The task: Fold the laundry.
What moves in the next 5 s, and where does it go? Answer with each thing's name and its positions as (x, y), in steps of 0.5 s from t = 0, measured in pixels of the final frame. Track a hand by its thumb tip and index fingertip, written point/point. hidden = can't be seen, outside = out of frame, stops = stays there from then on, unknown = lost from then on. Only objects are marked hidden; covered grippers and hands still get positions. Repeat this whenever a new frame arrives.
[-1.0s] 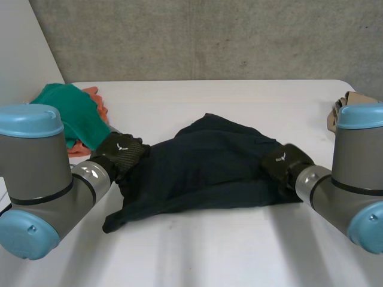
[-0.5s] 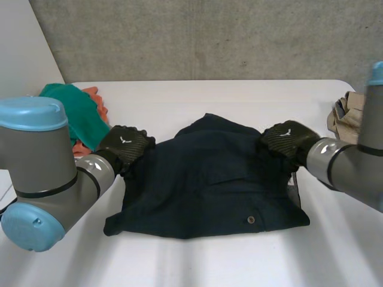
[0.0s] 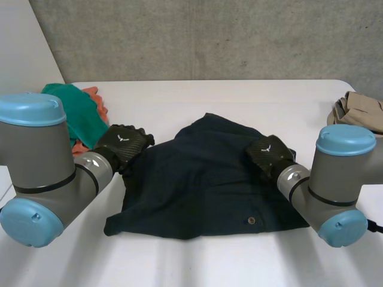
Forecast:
dark navy shorts: (208, 184) (209, 187) (213, 183) (216, 179) (224, 158) (225, 147) (232, 155) (214, 156) (190, 154) (175, 148) (173, 136)
left robot hand: (138, 163)/(152, 144) (141, 178)/(159, 153) (141, 169)/(156, 145) (142, 160)/(154, 137) (142, 100)/(151, 79) (156, 159)/(168, 134) (174, 171)/(185, 153) (164, 167)/(174, 150) (147, 165)/(156, 148) (131, 151)/(141, 134) (118, 118)/(129, 103)
right robot hand: (256, 175)/(246, 159) (259, 163)/(244, 143) (263, 151)/(251, 134) (268, 139)/(258, 126) (263, 94)/(254, 84) (249, 72)/(236, 61) (257, 88)/(245, 79) (257, 117)/(246, 106) (253, 147)/(243, 135) (257, 151)/(248, 137) (274, 113)/(264, 99)

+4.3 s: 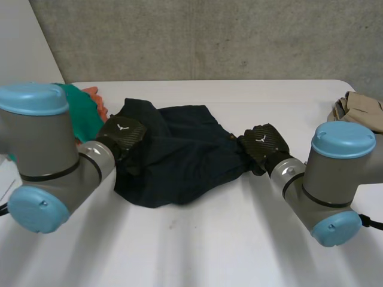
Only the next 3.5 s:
dark navy shorts: (176, 153) (174, 141) (172, 128) (171, 114) (175, 89) (186, 108) (195, 143) (195, 146)
left robot hand: (136, 164)/(145, 146) (123, 131)/(133, 116) (110, 98)/(121, 85) (102, 70)/(114, 59) (115, 64)/(125, 53) (134, 118)/(143, 105) (134, 178)/(143, 164) (123, 180)/(132, 167)
right robot hand: (250, 166)/(241, 152) (267, 128)/(257, 114) (284, 90)/(273, 77) (294, 60)/(283, 47) (277, 60)/(267, 47) (261, 115)/(252, 101) (257, 173)/(249, 159) (259, 176)/(250, 161)

